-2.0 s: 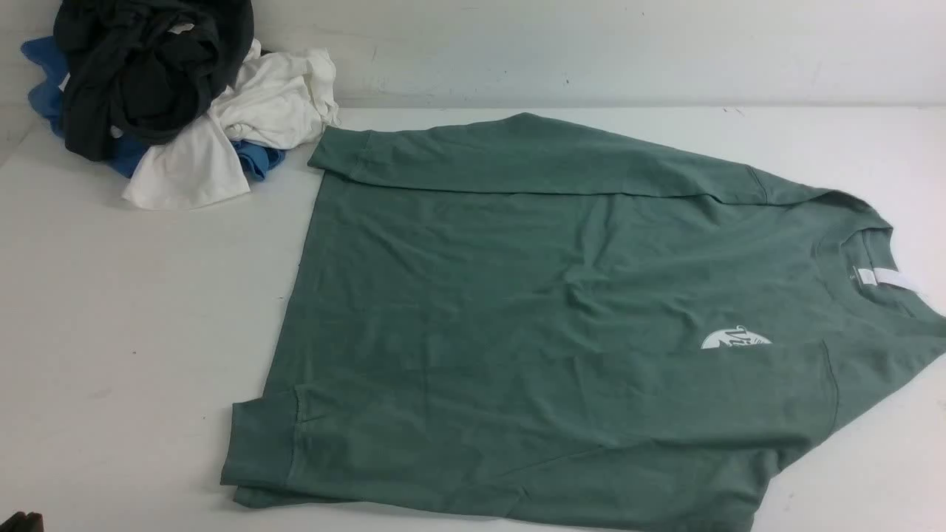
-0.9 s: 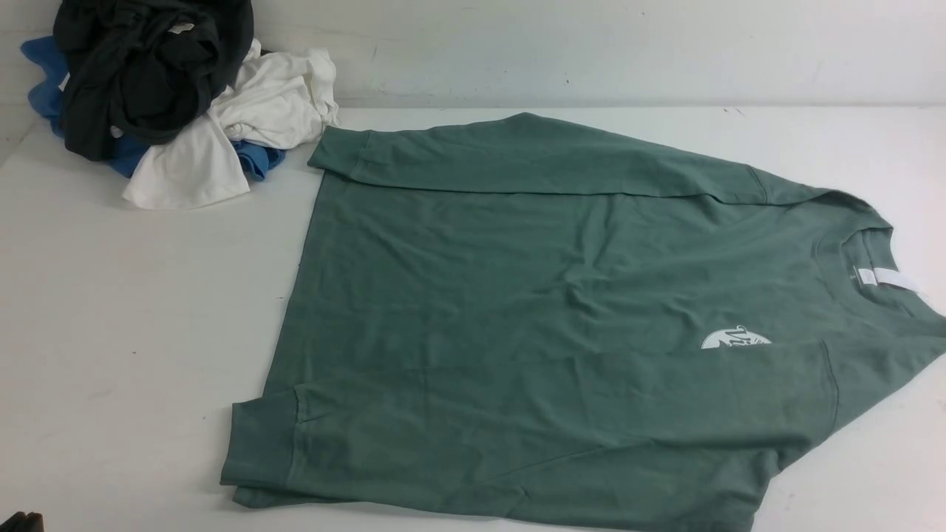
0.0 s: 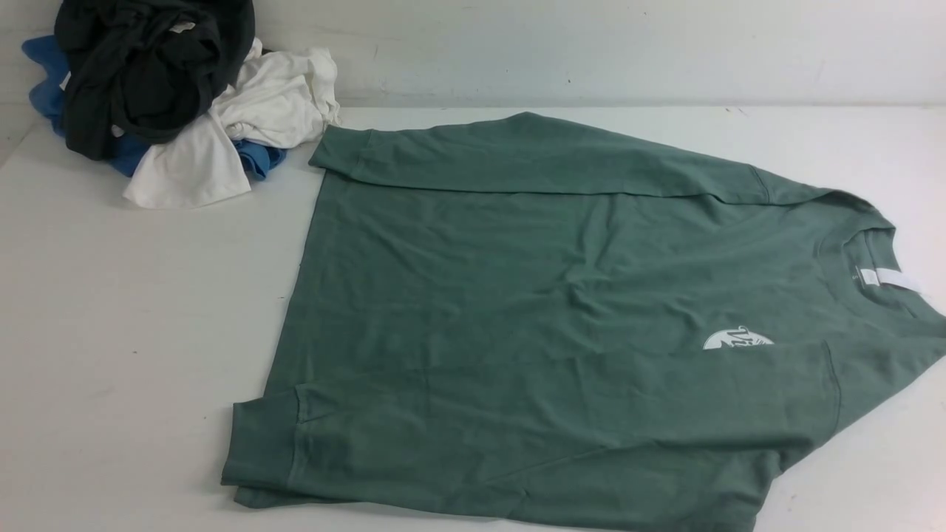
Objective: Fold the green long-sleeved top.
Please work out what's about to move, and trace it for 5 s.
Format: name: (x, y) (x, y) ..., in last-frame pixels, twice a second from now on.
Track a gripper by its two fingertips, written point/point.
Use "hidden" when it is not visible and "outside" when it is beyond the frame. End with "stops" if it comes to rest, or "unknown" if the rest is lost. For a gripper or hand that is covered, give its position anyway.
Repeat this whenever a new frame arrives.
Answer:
robot's left gripper: outside outside (211, 325)/(211, 325) (246, 389)/(262, 392) (246, 431)/(287, 438) (243, 428)/(279, 430) (270, 394)/(275, 394) (257, 413)/(268, 414) (243, 429)/(263, 432) (235, 346)/(237, 347) (297, 196)/(299, 196)
robot's right gripper: outside outside (799, 369)/(800, 369) (688, 437)/(689, 437) (675, 432)/(676, 432) (665, 421)/(665, 421) (663, 419)/(664, 419) (663, 419)/(664, 419) (663, 416)/(663, 416) (665, 415)/(665, 415) (689, 417)/(689, 416)

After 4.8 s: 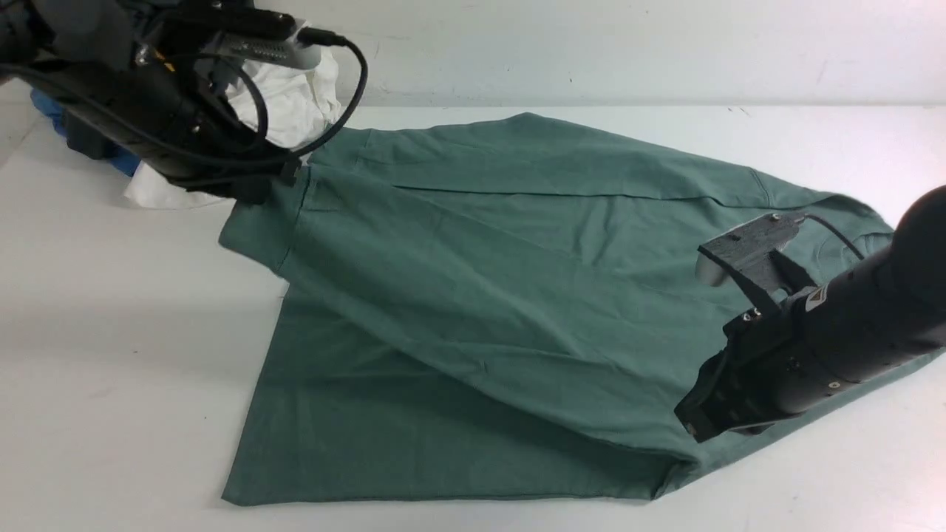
green long-sleeved top: (554, 307) (557, 309) (561, 322) (565, 334) (568, 344) (568, 344) (569, 353) stops
robot's left gripper: (259, 195)/(262, 196) (295, 215)/(312, 218) (322, 187)/(353, 191) (323, 190)/(357, 194) (308, 180)/(347, 177) (341, 167)/(343, 167) (308, 188)/(311, 188) (296, 347)/(299, 347) (293, 365)/(328, 374) (281, 272)/(319, 283) (355, 315)/(367, 317)
robot's right gripper: (687, 417)/(688, 416) (678, 403)/(679, 402) (605, 410)/(606, 409) (642, 478)/(643, 477) (651, 425)/(652, 425) (659, 424)/(660, 423) (710, 386)/(711, 385) (752, 323)/(752, 322) (755, 325)/(756, 325) (719, 230)/(720, 230) (703, 217)/(703, 217)

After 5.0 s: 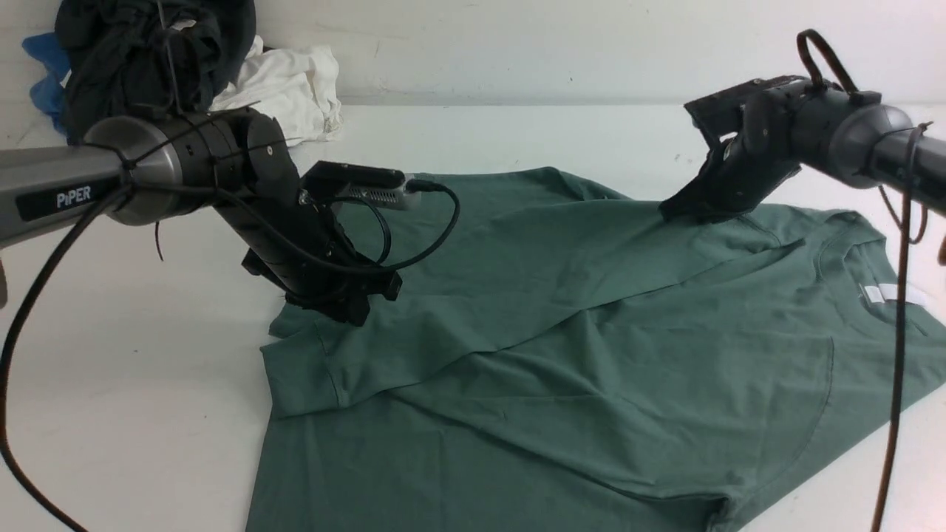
green long-sleeved top: (569, 358) (569, 358) (569, 358) (570, 351) (559, 344) (525, 352) (507, 347) (514, 322) (533, 287) (534, 259) (533, 256)
robot's left gripper: (355, 315)/(367, 317) (350, 313)/(361, 318) outside (260, 514)/(260, 519) (145, 393)/(148, 396) (124, 377)/(127, 380) (136, 388)/(139, 391) (156, 290)/(161, 291) (251, 205)/(254, 206) (253, 193)/(265, 194) (254, 156)/(290, 161)
robot's right gripper: (703, 217)/(703, 217) (754, 130)/(754, 130) (729, 30)/(730, 30) (768, 69)/(769, 68) (810, 335)/(813, 330) (797, 495)/(806, 438) (798, 463)/(798, 460) (905, 317)/(906, 316) (783, 231)/(783, 230) (759, 227)/(770, 225) (687, 138)/(698, 135)

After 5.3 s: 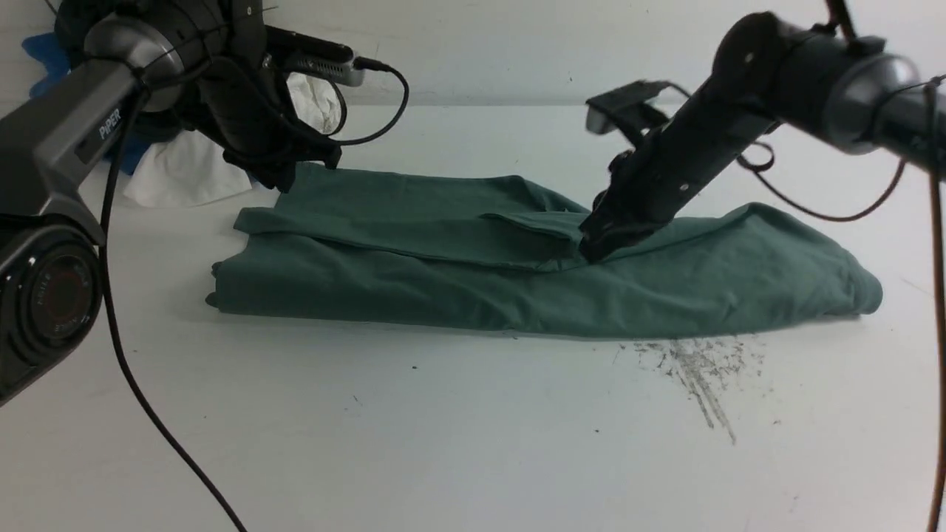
green long-sleeved top: (535, 259) (537, 257) (538, 256) (538, 256) (549, 269) (558, 264) (570, 246) stops
robot's left gripper: (281, 182)/(289, 184) (387, 259)/(387, 259) (410, 259)/(410, 259) (436, 263)/(436, 263) (352, 155)/(352, 155) (342, 234)/(343, 234) (352, 235)/(352, 235) (329, 294)/(329, 294) (312, 241)/(312, 241) (282, 264)/(282, 264) (166, 105)/(166, 105)
robot's right gripper: (586, 253)/(586, 252) (565, 201)/(565, 201) (598, 208)/(598, 208) (547, 291)/(547, 291) (569, 317)/(569, 317) (571, 246)/(571, 246) (575, 198)/(576, 198) (650, 153)/(651, 153) (817, 149)/(818, 149) (872, 199)/(873, 199) (881, 274)/(931, 284)

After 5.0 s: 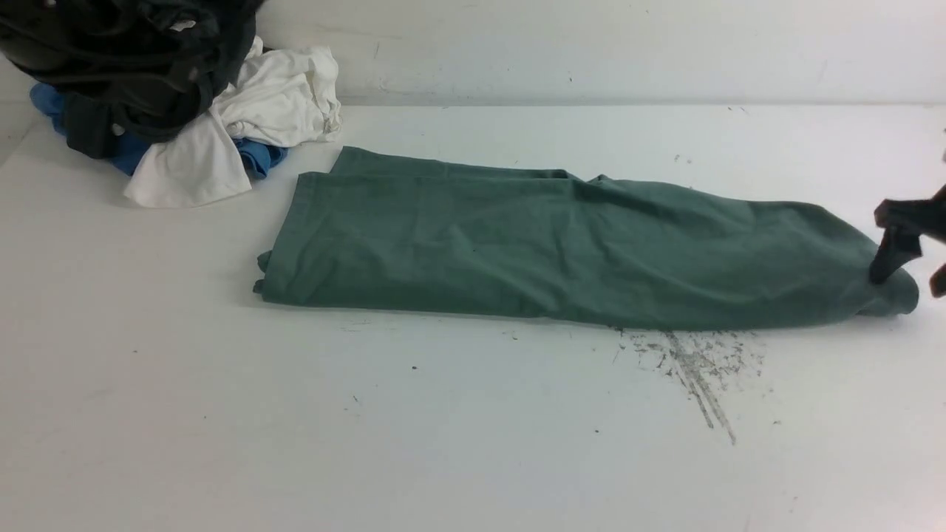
green long-sleeved top: (571, 245) (563, 245) (653, 223) (601, 233) (548, 242) (502, 250) (489, 250) stops
robot's left gripper: (156, 96)/(156, 96) outside outside (41, 385)/(41, 385) (49, 382)/(49, 382) (66, 364)/(66, 364) (65, 373)/(65, 373) (72, 344)/(72, 344) (126, 322)/(126, 322) outside outside
robot's right gripper: (875, 280)/(927, 291) (843, 292)/(855, 295) (894, 102)/(900, 103) (471, 211)/(475, 211) (386, 177)/(420, 185) (377, 274)/(380, 273) (466, 140)/(466, 140) (563, 216)/(563, 216) (660, 95)/(661, 95) outside outside

